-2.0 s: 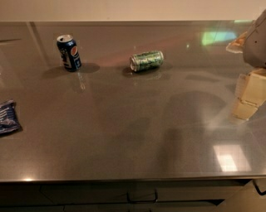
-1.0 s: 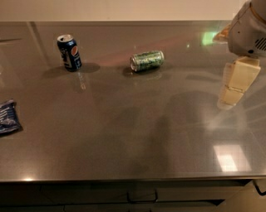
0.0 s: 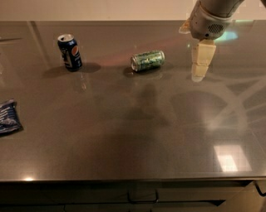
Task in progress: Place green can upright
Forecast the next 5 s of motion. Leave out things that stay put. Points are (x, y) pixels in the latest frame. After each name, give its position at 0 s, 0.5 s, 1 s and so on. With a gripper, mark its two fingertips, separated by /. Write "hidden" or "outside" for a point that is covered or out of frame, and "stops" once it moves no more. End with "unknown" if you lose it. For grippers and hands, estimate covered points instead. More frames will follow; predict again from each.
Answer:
green can: (147, 61) (147, 61) (147, 61) (147, 61) (147, 61) (147, 62) (146, 64) (146, 61) (146, 55) (147, 54) (148, 53)
robot gripper: (197, 80)/(180, 31) (188, 77)/(171, 32) (179, 73)/(163, 32) (171, 72)/(155, 35) (166, 76)/(148, 41) (163, 78)/(147, 46) (158, 77)/(147, 53) (156, 72)/(146, 50) (160, 65)/(147, 44) (162, 62)/(145, 43) (164, 58)/(142, 41)

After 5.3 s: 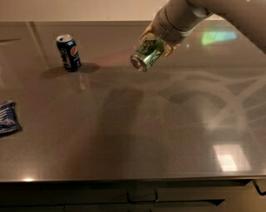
green can: (149, 53) (144, 52) (140, 50) (136, 48) (135, 45) (135, 44) (134, 46) (136, 48) (137, 51) (139, 55) (141, 58)
robot gripper: (166, 56)/(141, 41) (159, 50)/(135, 39) (151, 45)/(130, 37) (146, 40)/(125, 35) (144, 36)/(124, 31) (144, 34)/(123, 32) (145, 33)/(121, 35) (147, 33)/(122, 40) (149, 35)/(123, 45) (150, 39)/(124, 51) (153, 42)/(127, 54)

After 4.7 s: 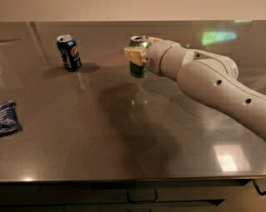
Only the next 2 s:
green can: (140, 56) (140, 59) (139, 62) (138, 63) (138, 63)
robot gripper: (151, 40)/(125, 52) (152, 43)/(126, 55) (150, 46)/(126, 58) (150, 47)/(125, 58) (149, 48)/(124, 59)

